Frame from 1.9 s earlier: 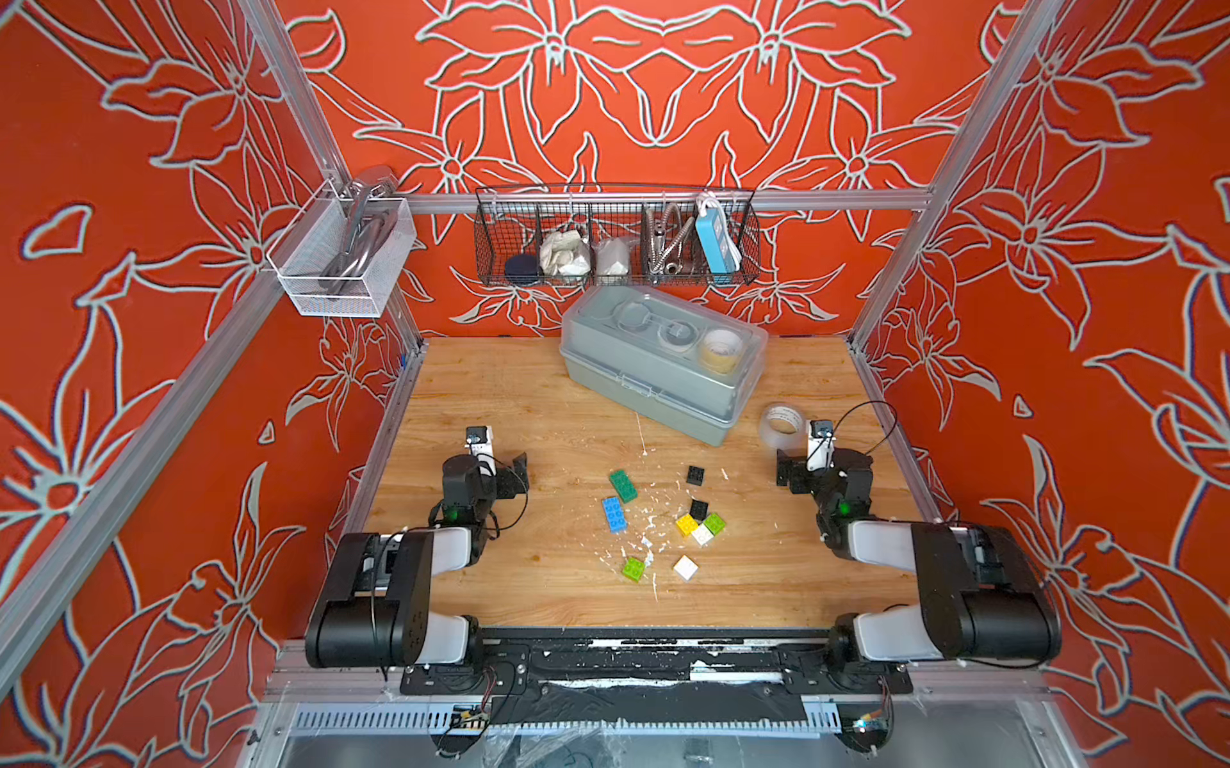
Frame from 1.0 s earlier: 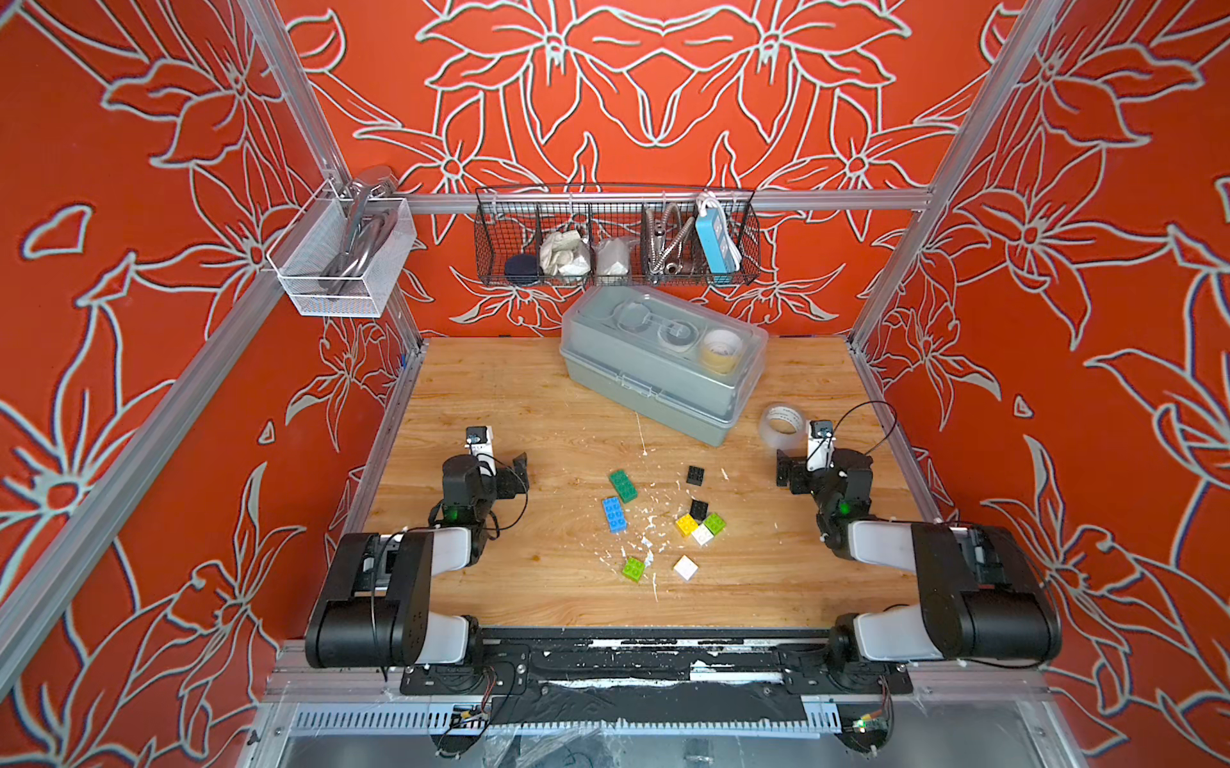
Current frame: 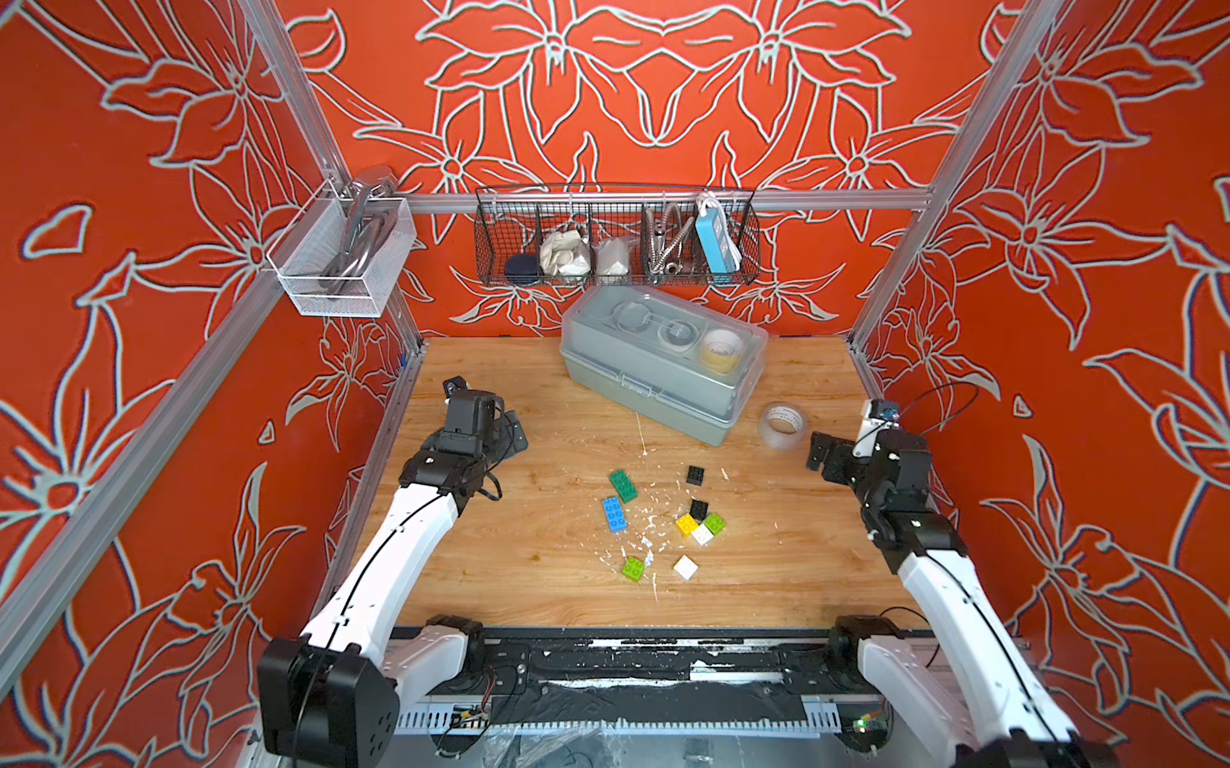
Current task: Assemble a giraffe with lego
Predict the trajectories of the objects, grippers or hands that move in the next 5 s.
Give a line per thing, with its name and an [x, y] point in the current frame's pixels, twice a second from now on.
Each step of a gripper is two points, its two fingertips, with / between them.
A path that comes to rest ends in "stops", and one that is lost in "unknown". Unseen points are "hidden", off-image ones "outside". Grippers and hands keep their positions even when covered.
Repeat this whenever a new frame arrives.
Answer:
robot's left gripper: [465, 443]/[513, 425] [539, 526]/[588, 514] [564, 578]/[616, 566] [598, 559]/[646, 559] [611, 561]/[647, 565] [623, 567]/[648, 572] [622, 574]/[641, 578] [631, 575]/[645, 580] [665, 569]/[677, 579] [678, 562]/[689, 573] [678, 562]/[689, 573]
robot's right gripper: [815, 434]/[868, 446] [774, 493]/[826, 505] [743, 537]/[795, 531] [741, 543]/[794, 539] [750, 541]/[802, 546] [752, 540]/[802, 546] [755, 541]/[804, 548] [763, 542]/[809, 551] [772, 550]/[817, 564] [778, 557]/[823, 572] [778, 556]/[824, 572]

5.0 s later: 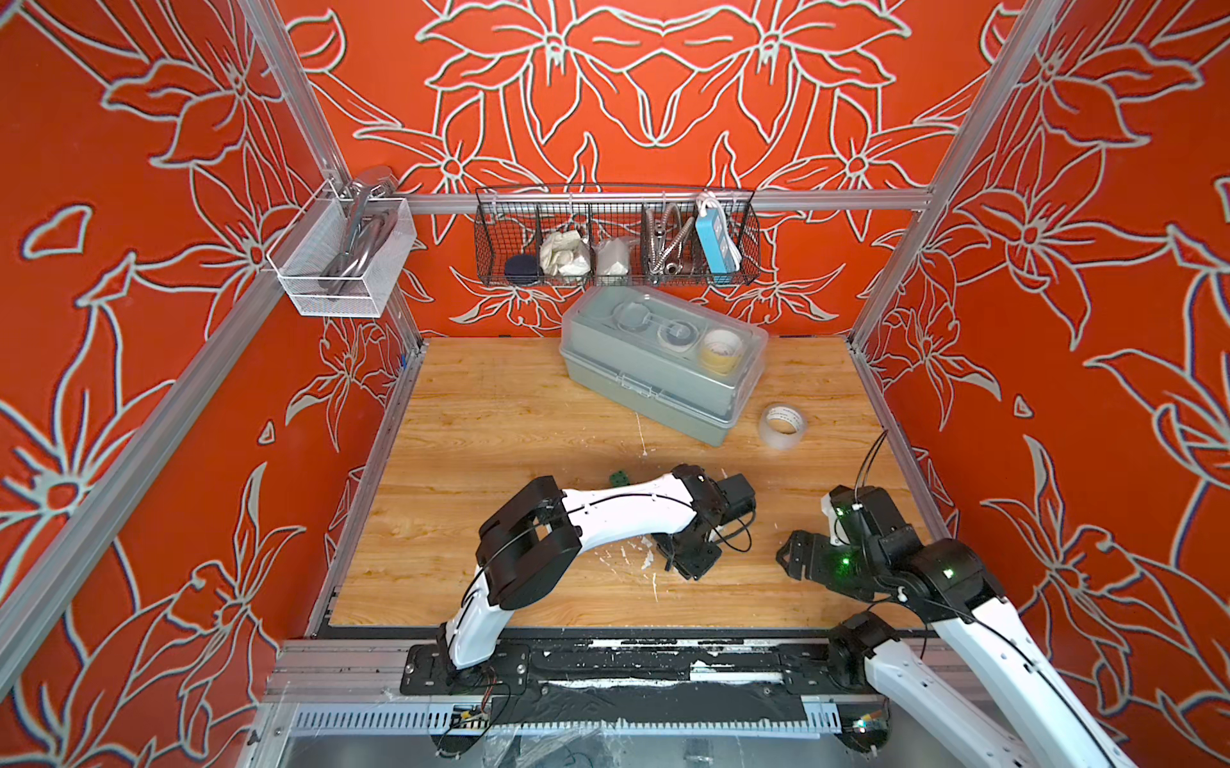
robot's left gripper: [678, 562]/[689, 573] [675, 567]/[687, 578] [675, 569]/[687, 580] [676, 572]/[688, 583] [676, 573]/[688, 583] [623, 561]/[636, 567] [615, 556]/[645, 566] [606, 532]/[645, 542] [584, 532]/[623, 540] stops
robot's right gripper: [778, 556]/[824, 572] [778, 554]/[823, 569] [778, 552]/[823, 568] [778, 549]/[821, 566] [778, 548]/[821, 565] [776, 551]/[819, 566] [743, 539]/[784, 547] [709, 524]/[745, 526] [694, 523]/[722, 524] [676, 515]/[702, 515] [674, 519]/[697, 517]

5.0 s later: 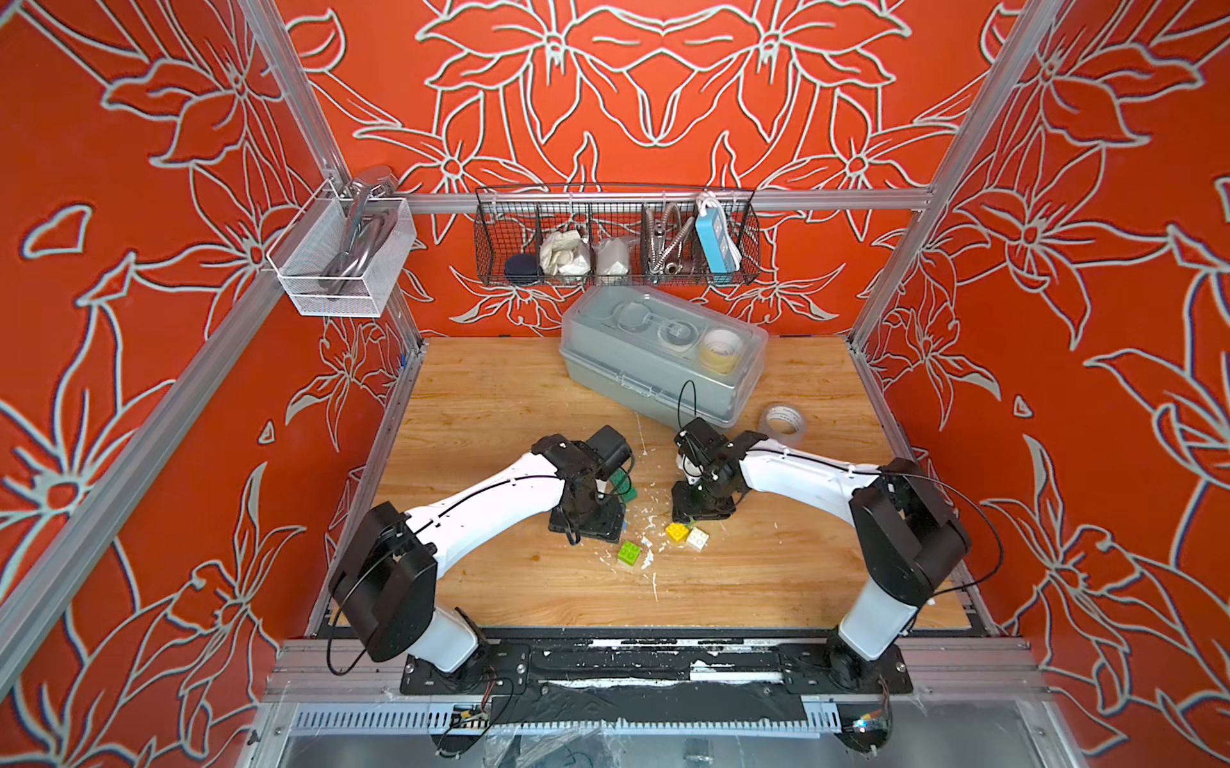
robot's right gripper: [674, 519]/[697, 517] [670, 513]/[690, 510] [673, 516]/[693, 513] [664, 514]/[684, 509] [655, 521]/[670, 516] [647, 530]/[659, 526] [662, 514]/[685, 509] [665, 517]/[688, 511] stops

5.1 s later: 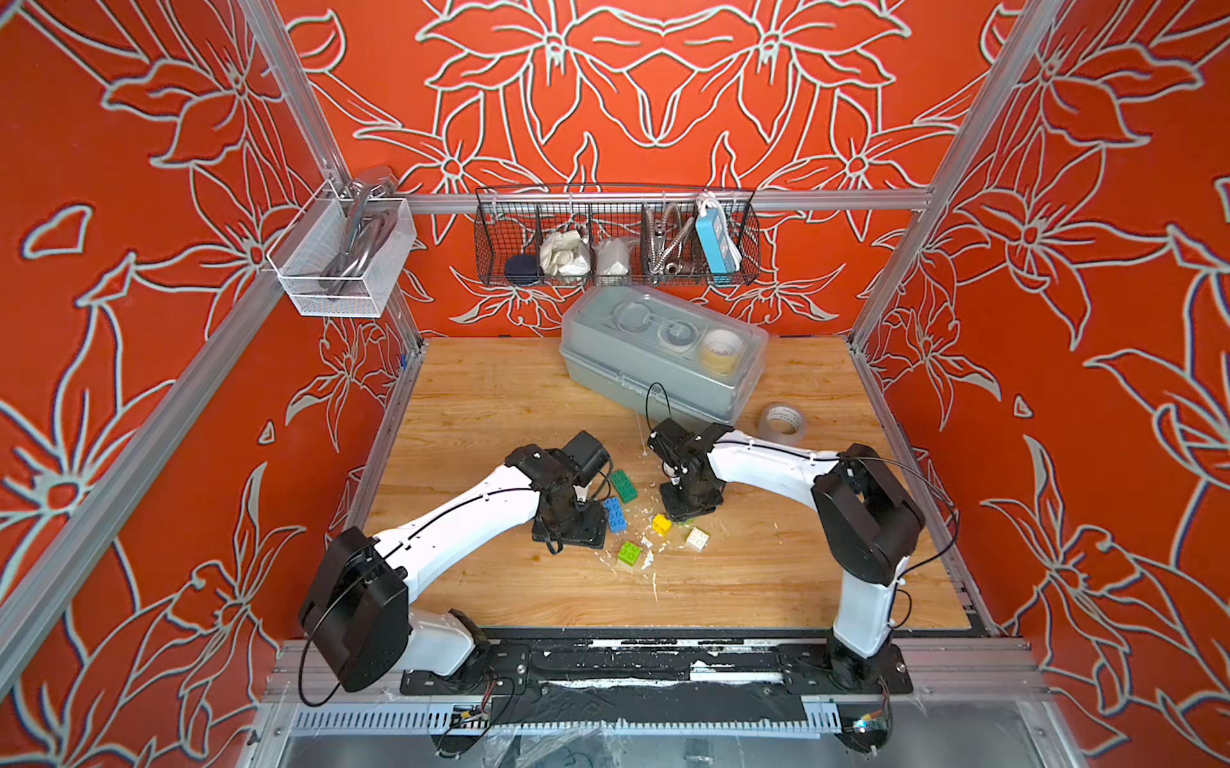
robot's left gripper: [563, 537]/[602, 541] [565, 538]/[604, 541] [567, 538]/[606, 541] [567, 538]/[606, 541] [567, 538]/[606, 541] [567, 538]/[606, 541] [567, 538]/[606, 541] [567, 538]/[606, 542] [568, 524]/[612, 526] [579, 514]/[622, 514] [580, 493]/[619, 506]
robot's right gripper: [676, 517]/[691, 513] [702, 532]/[717, 525] [698, 545]/[711, 535] [695, 548]/[708, 538] [695, 549]/[708, 540] [699, 553]/[712, 543] [699, 554]/[712, 545] [700, 558]/[713, 549] [691, 555]/[710, 545] [688, 553]/[717, 541] [702, 553]/[733, 543]

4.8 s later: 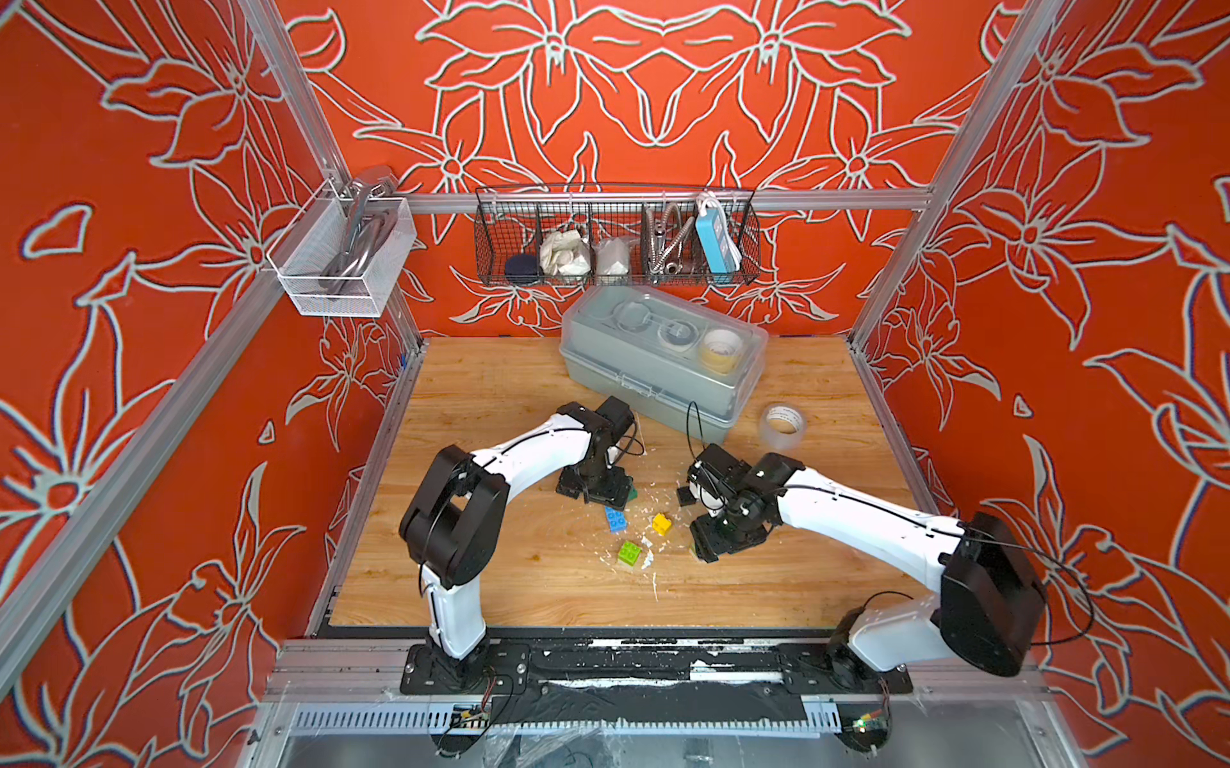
long blue brick: [613, 513] [607, 515] [599, 525] [592, 535] [590, 536] [588, 536] [587, 533] [588, 522] [623, 532] [641, 540] [641, 545]
robot's left gripper: [580, 497]/[620, 508] [578, 488]/[616, 503] [559, 508]/[598, 521] [572, 512]/[612, 529] [570, 525]/[607, 543] [579, 526]/[606, 539] [573, 531]/[603, 542] [572, 523]/[602, 528] [610, 528]/[643, 528] [621, 533]/[652, 544] [625, 538]/[654, 551]
robot's right gripper: [699, 554]/[729, 543] [706, 549]/[737, 540] [712, 542]/[743, 534] [709, 543]/[744, 534] [712, 539]/[747, 531] [716, 536]/[750, 530] [718, 535]/[752, 528] [721, 536]/[756, 530] [719, 544]/[756, 543] [727, 544]/[766, 545] [728, 545]/[769, 546]

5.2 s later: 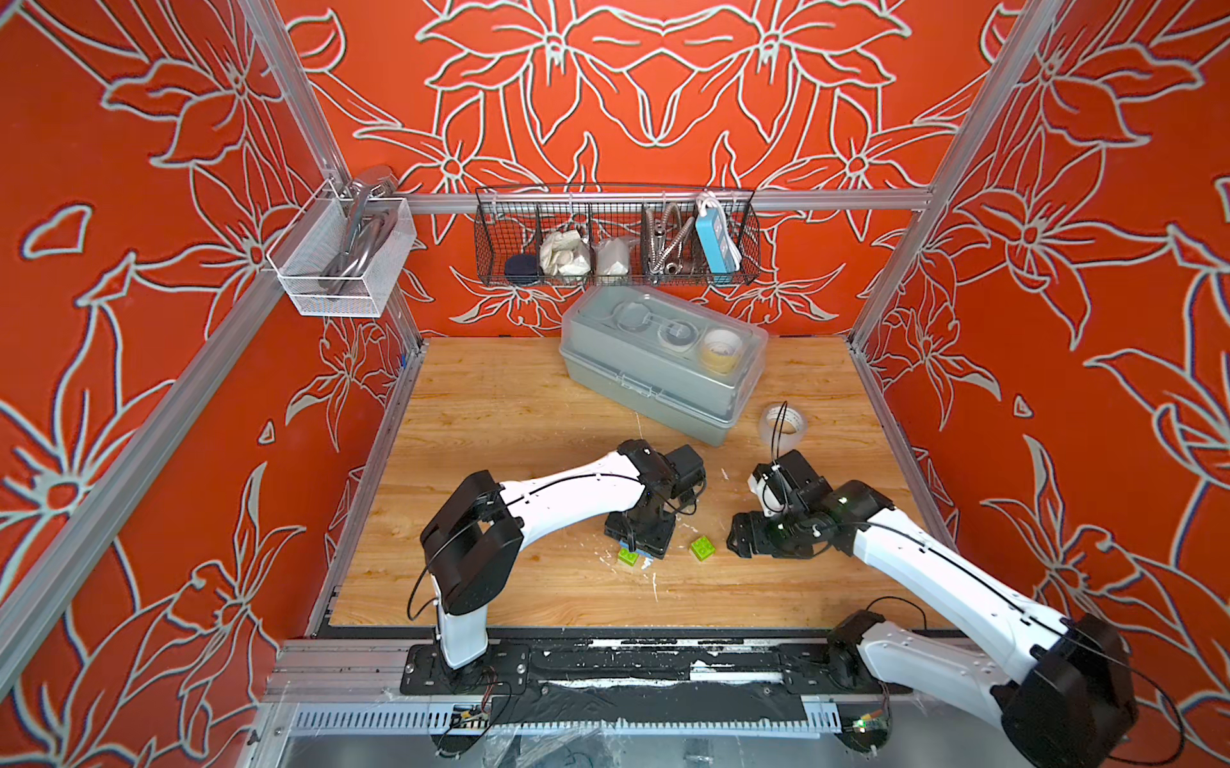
long blue brick: [640, 547] [636, 551] [636, 554] [636, 557] [636, 556] [636, 554] [634, 547] [633, 542] [644, 540] [669, 540] [675, 547]
robot's left gripper: [625, 540]/[655, 553] [623, 544]/[651, 558] [622, 548]/[651, 562] [624, 550]/[653, 565] [625, 551]/[653, 566] [623, 545]/[653, 556] [618, 542]/[649, 551] [610, 538]/[641, 546] [634, 536]/[666, 542] [656, 538]/[688, 540] [661, 549]/[693, 550]
robot's right gripper: [729, 544]/[769, 546] [729, 544]/[770, 545] [729, 543]/[770, 545] [731, 541]/[771, 544] [731, 540]/[771, 542] [732, 545]/[773, 545] [720, 545]/[760, 543] [707, 561]/[745, 555] [719, 553]/[759, 550] [738, 550]/[778, 553] [744, 551]/[784, 555]

